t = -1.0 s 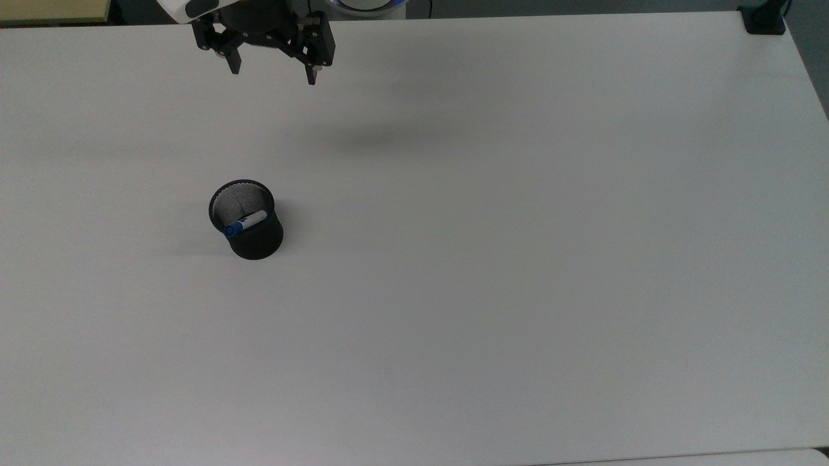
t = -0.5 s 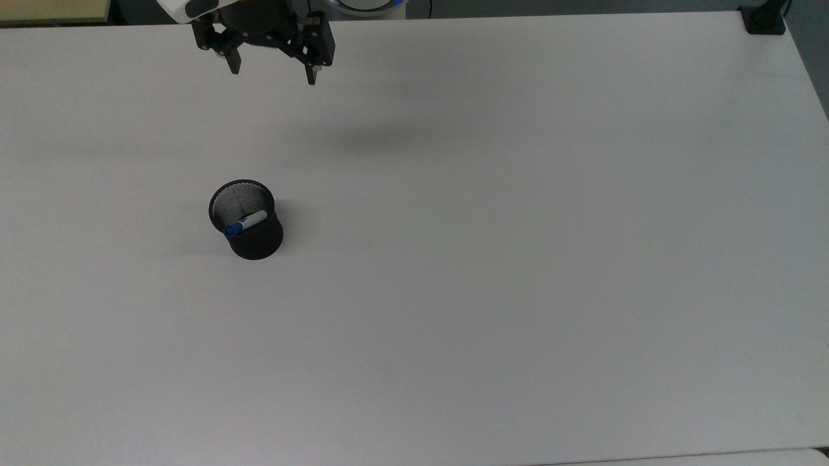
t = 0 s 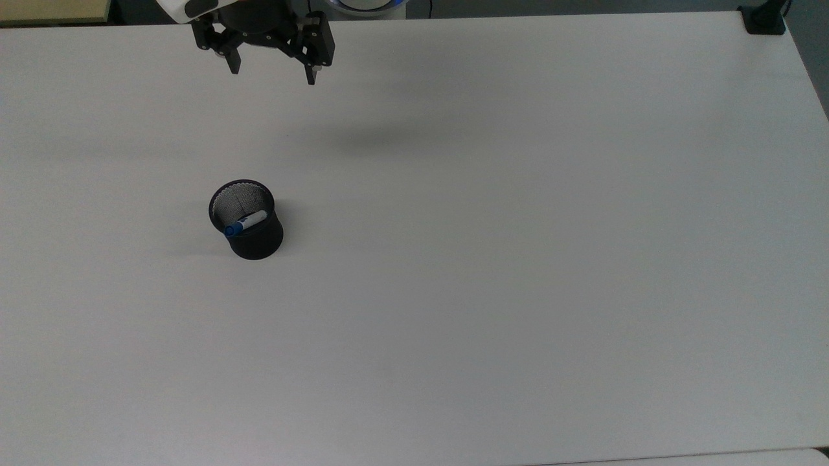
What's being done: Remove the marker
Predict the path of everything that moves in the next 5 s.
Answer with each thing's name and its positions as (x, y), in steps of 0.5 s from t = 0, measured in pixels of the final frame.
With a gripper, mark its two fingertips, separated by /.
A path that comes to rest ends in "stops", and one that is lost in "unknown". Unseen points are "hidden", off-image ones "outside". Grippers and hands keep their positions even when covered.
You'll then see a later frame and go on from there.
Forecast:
white marker with blue cap: (246, 223) (246, 223) (246, 223) (246, 223) (246, 223) (246, 223) (249, 223) (247, 222) (230, 208) (243, 171) (347, 127)
gripper: (240, 69)/(309, 78) (230, 84)/(299, 94) (212, 173)/(278, 187) (219, 224)/(275, 237) (211, 236)/(259, 246) (218, 237)/(260, 243) (232, 234)/(261, 237) (237, 235)/(250, 237) (200, 222)/(213, 224) (215, 178)/(229, 179) (333, 139)/(346, 138)

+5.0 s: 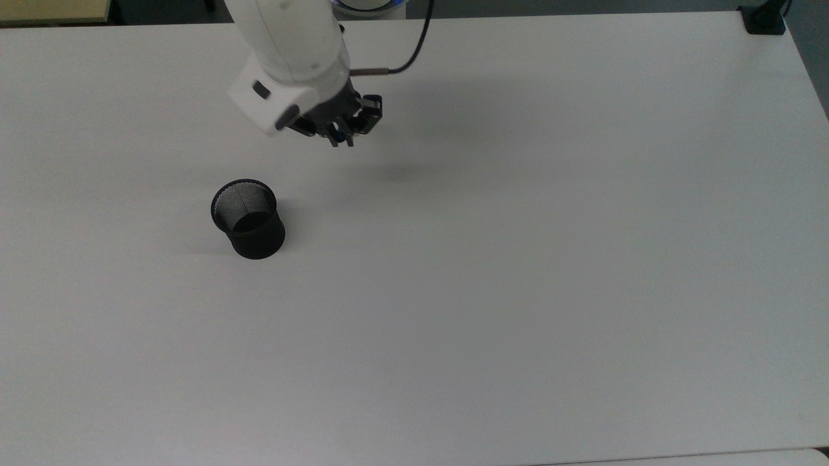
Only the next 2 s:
white marker with blue cap: (352, 124) hidden (390, 157) (394, 157) (376, 157)
gripper: (338, 141)/(350, 140) (377, 166)/(388, 165) (359, 168)/(391, 165) (330, 166)/(388, 164) (247, 122)/(313, 129)

